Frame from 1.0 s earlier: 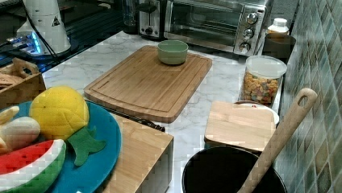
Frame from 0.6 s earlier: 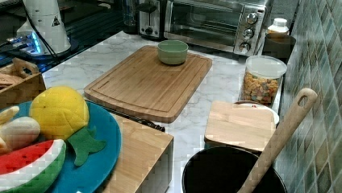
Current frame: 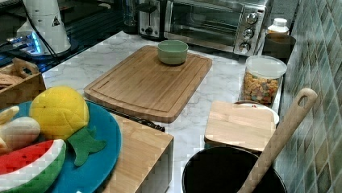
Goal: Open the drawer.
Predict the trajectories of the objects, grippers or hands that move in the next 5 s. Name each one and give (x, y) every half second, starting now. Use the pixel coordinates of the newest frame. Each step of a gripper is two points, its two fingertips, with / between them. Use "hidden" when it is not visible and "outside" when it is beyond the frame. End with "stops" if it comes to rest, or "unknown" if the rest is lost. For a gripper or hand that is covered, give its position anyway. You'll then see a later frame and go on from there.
black robot gripper: outside outside (125, 47)/(156, 39) (123, 56)/(153, 47) (121, 71)/(150, 61) (120, 86)/(147, 75) (111, 101)/(141, 90) (104, 115)/(137, 103) (106, 120)/(137, 109) stops

